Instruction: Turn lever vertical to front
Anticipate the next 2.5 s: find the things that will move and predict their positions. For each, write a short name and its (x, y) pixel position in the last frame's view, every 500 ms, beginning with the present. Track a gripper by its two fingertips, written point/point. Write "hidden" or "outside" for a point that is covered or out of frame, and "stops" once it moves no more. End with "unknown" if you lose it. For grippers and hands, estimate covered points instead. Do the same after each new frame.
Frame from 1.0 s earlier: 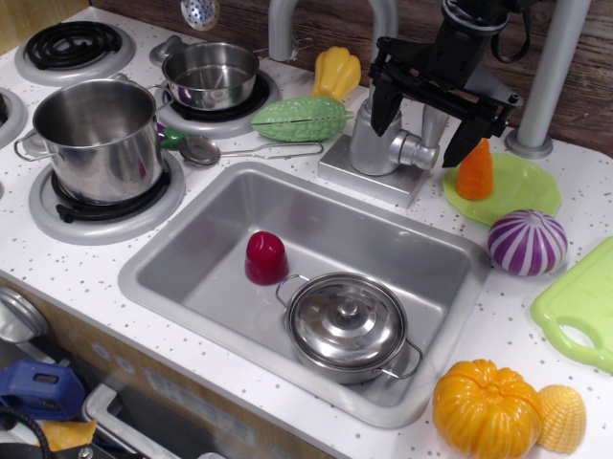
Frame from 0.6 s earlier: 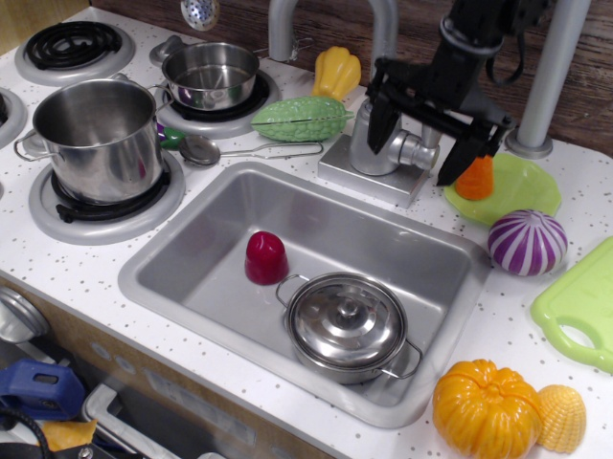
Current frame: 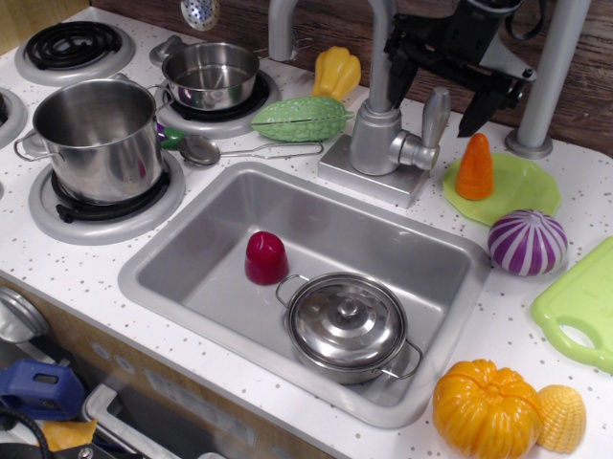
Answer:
silver faucet lever: (431, 129) (431, 129) (431, 131) (427, 140) (420, 155) (414, 167)
black robot gripper: (395, 107)/(462, 137) (405, 113)/(467, 139) (415, 111)/(455, 129) (412, 129)/(443, 141) (400, 159)/(431, 168) (390, 183)/(421, 190)

